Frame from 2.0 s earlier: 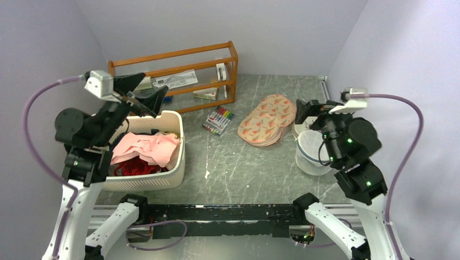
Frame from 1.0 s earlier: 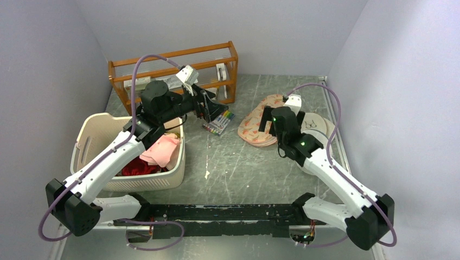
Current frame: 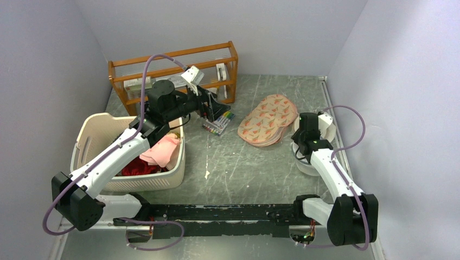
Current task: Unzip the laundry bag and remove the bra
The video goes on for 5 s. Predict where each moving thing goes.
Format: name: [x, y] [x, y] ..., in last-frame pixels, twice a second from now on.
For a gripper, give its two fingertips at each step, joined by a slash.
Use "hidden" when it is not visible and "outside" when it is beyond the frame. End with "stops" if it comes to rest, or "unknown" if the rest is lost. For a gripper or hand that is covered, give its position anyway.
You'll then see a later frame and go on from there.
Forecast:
white mesh laundry bag: [312, 155] [286, 147] [241, 157] [244, 155] [240, 156] [240, 156] [240, 155] [241, 153] [240, 146] stops
robot's left gripper: [218, 96]/[230, 107] [216, 95]/[229, 107] [215, 95]/[229, 107] [222, 99]/[234, 113] [236, 136]/[237, 156] [235, 157]/[232, 172] [234, 166]/[231, 176] [242, 153]/[242, 153] [226, 123]/[226, 123] [236, 139]/[237, 141] [237, 136]/[239, 143]
robot's right gripper: [298, 135]/[303, 139] [266, 140]/[267, 140] [231, 160]/[232, 160] [246, 142]/[259, 137] [264, 130]/[285, 128] [267, 131]/[289, 130] [265, 131]/[287, 129] [261, 133]/[283, 130] [247, 138]/[267, 132] [246, 143]/[265, 141] [249, 142]/[267, 141]

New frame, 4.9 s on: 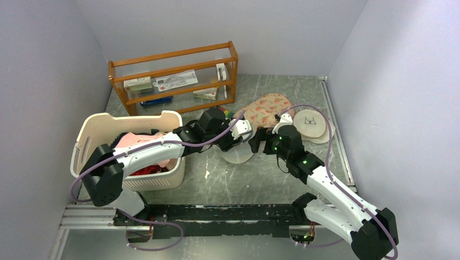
robot's left gripper: [236, 135]/[239, 144] [239, 140]/[240, 143] [240, 142]/[240, 142] [240, 143]/[240, 143] [240, 143]/[240, 143] [240, 143]/[240, 143] [241, 142]/[241, 142] [241, 142]/[241, 142] [240, 136]/[243, 145] [244, 137]/[247, 151] [244, 140]/[246, 149]
robot's right gripper: [250, 140]/[268, 140] [249, 142]/[268, 140] [244, 146]/[250, 143] [242, 144]/[244, 143] [241, 143]/[242, 142] [240, 143]/[242, 142] [242, 142]/[243, 142] [255, 139]/[255, 139] [259, 139]/[260, 139] [249, 146]/[249, 146] [248, 148]/[248, 147]

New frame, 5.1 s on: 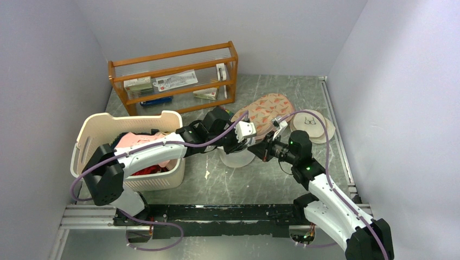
robot's right gripper: [248, 148]/[248, 147] [249, 147]/[250, 147] [263, 143]/[263, 143] [258, 145]/[259, 145] [254, 146]/[255, 146] [252, 149]/[252, 148] [250, 149]/[251, 149] [253, 146]/[253, 146] [260, 145]/[261, 145] [258, 144]/[258, 144] [256, 147]/[256, 147]

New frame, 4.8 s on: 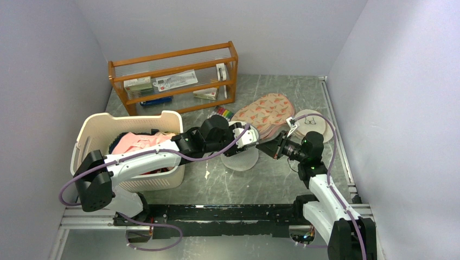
white mesh laundry bag: [240, 147] [241, 148] [241, 149] [240, 153] [239, 155] [239, 156] [237, 156] [235, 155] [239, 156] [235, 151] [229, 148]
black bra: hidden hidden hidden [239, 154] [238, 155] [238, 157] [237, 157] [234, 158] [239, 154] [236, 154] [227, 150]
robot's left gripper: [242, 136]/[244, 147] [243, 144]/[245, 148] [244, 146]/[244, 146] [245, 146]/[245, 146] [243, 148]/[243, 148] [243, 150]/[243, 150] [243, 154]/[243, 154] [243, 155]/[243, 155] [243, 144]/[243, 144] [238, 127]/[238, 127] [229, 128]/[229, 128]
robot's right gripper: [257, 145]/[257, 145] [255, 148]/[255, 148] [257, 145]/[257, 145] [258, 140]/[259, 140] [255, 140]/[255, 139] [252, 140]/[252, 140] [246, 140]/[246, 139] [239, 137]/[239, 137] [249, 133]/[257, 132] [256, 137]/[273, 139] [246, 151]/[261, 152]

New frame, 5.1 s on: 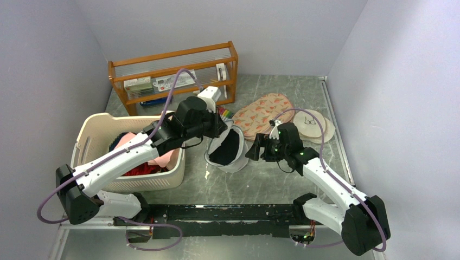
white mesh laundry bag: [227, 148] [227, 148] [227, 148] [231, 148] [234, 150] [235, 151] [239, 153] stops
black bra: [225, 149] [226, 149] [227, 151] [236, 152] [242, 154] stops
robot's left gripper: [227, 127]/[227, 127] [223, 123]/[223, 123] [223, 129]/[223, 129] [217, 126]/[217, 126] [216, 127]/[216, 127] [208, 123]/[216, 125] [198, 121]/[213, 125] [231, 150]/[238, 153] [235, 151]/[244, 155] [232, 151]/[243, 157] [240, 154]/[240, 154]
robot's right gripper: [246, 155]/[260, 156] [239, 150]/[252, 150] [230, 154]/[243, 153] [253, 151]/[253, 151] [258, 153]/[258, 153] [259, 153]/[260, 153] [258, 154]/[259, 154] [257, 155]/[257, 155] stops

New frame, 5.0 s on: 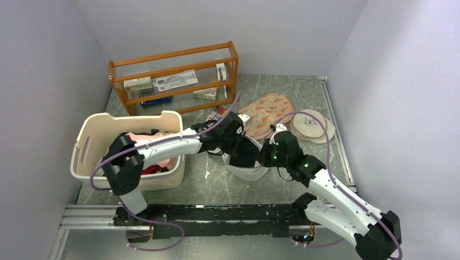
black bra: [244, 153] [244, 153] [237, 144] [223, 130] [191, 120] [177, 128] [163, 136] [153, 142] [152, 142] stops
robot's left gripper: [240, 153]/[240, 153] [241, 149]/[241, 149] [231, 130]/[231, 130] [215, 109]/[215, 109] [174, 98]/[174, 98] [127, 109]/[127, 109] [111, 120]/[111, 120] [109, 123]/[109, 123] [108, 128]/[124, 128] [147, 110]/[169, 111] [206, 131]/[213, 134]

